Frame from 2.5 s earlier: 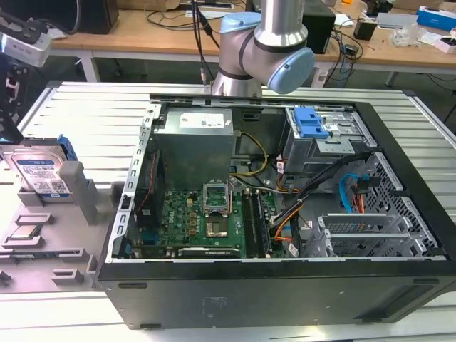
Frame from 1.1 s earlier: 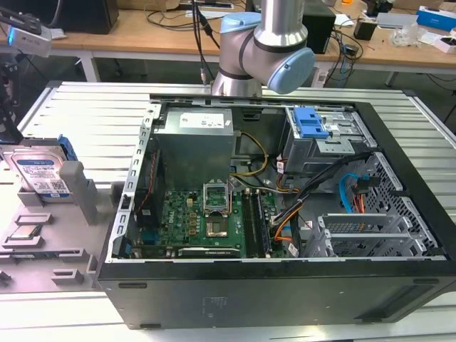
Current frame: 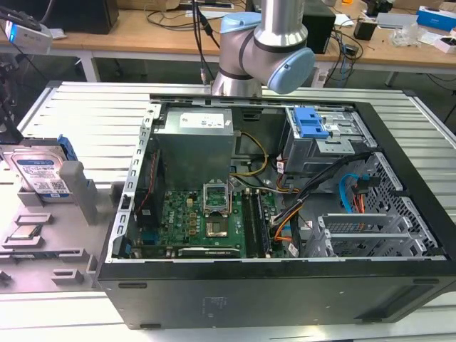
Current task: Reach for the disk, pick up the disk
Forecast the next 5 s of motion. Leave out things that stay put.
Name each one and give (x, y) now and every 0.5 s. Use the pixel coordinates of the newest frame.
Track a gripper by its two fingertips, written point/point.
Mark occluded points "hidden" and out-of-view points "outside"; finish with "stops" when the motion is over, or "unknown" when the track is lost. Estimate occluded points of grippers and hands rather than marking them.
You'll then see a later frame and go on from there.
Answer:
black robot gripper: (16, 144)/(19, 140) (13, 146)/(19, 137) (9, 148)/(19, 133) (6, 151)/(20, 129) (8, 148)/(22, 127) (10, 145)/(24, 125) (13, 148)/(27, 128) (15, 153)/(29, 133) (17, 158)/(30, 138) (18, 163)/(31, 143) (20, 168)/(33, 148)

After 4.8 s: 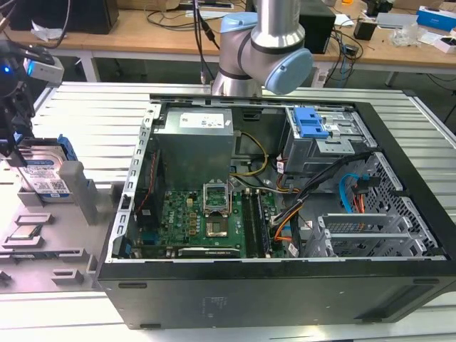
hard disk in blue caddy: (44, 172) (44, 172) (44, 172) (45, 171) (45, 170) (45, 170) (45, 170) (44, 169) (43, 166) (42, 163) (40, 160)
black robot gripper: (19, 166)/(32, 145) (21, 170)/(34, 149) (21, 170)/(34, 150) (24, 169)/(32, 155) (25, 167)/(30, 157) (25, 167)/(30, 157) (25, 167)/(30, 157) (24, 166)/(29, 156) (23, 163)/(28, 153) (21, 161)/(26, 151) (19, 158)/(25, 148)

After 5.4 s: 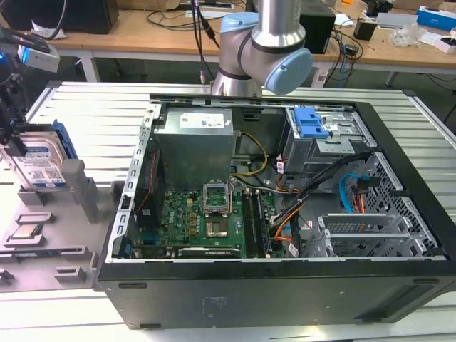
hard disk in blue caddy: (39, 158) (36, 153) (33, 147) (29, 141) (26, 135) (23, 129) (20, 122) (18, 115) (15, 109) (11, 101) (7, 92)
black robot gripper: (18, 155)/(24, 145) (14, 150)/(20, 140) (9, 143)/(16, 133) (5, 135)/(11, 126) (1, 129)/(8, 120) outside outside outside outside outside outside

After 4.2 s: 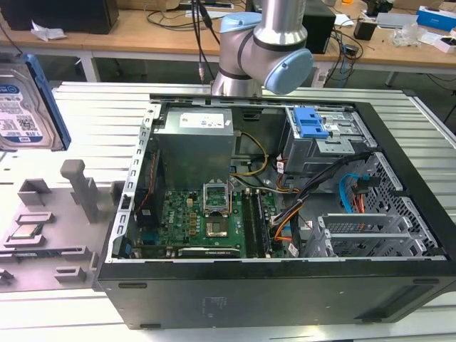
hard disk in blue caddy: (14, 106) (9, 98) (5, 88) (1, 76) (0, 65) (0, 54) (0, 54) (11, 55) (29, 56) (48, 56) (66, 57)
black robot gripper: outside outside outside outside outside outside outside outside outside (14, 41)/(22, 34) (35, 41)/(42, 34)

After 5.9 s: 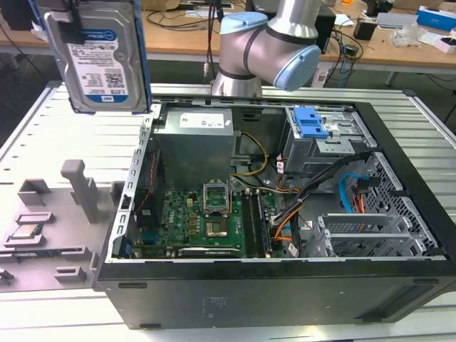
hard disk in blue caddy: (98, 57) (118, 57) (136, 58) (152, 58) (166, 58) (182, 58) (201, 58) (211, 59) (221, 59) (230, 59) (240, 60)
black robot gripper: (73, 43)/(79, 36) (93, 43)/(98, 36) (114, 44)/(118, 37) (131, 44)/(135, 37) (146, 45)/(149, 38) (164, 45)/(166, 38) (185, 46)/(186, 39) (195, 47)/(196, 40) (206, 47)/(207, 40) (217, 47)/(217, 40) (227, 48)/(227, 41)

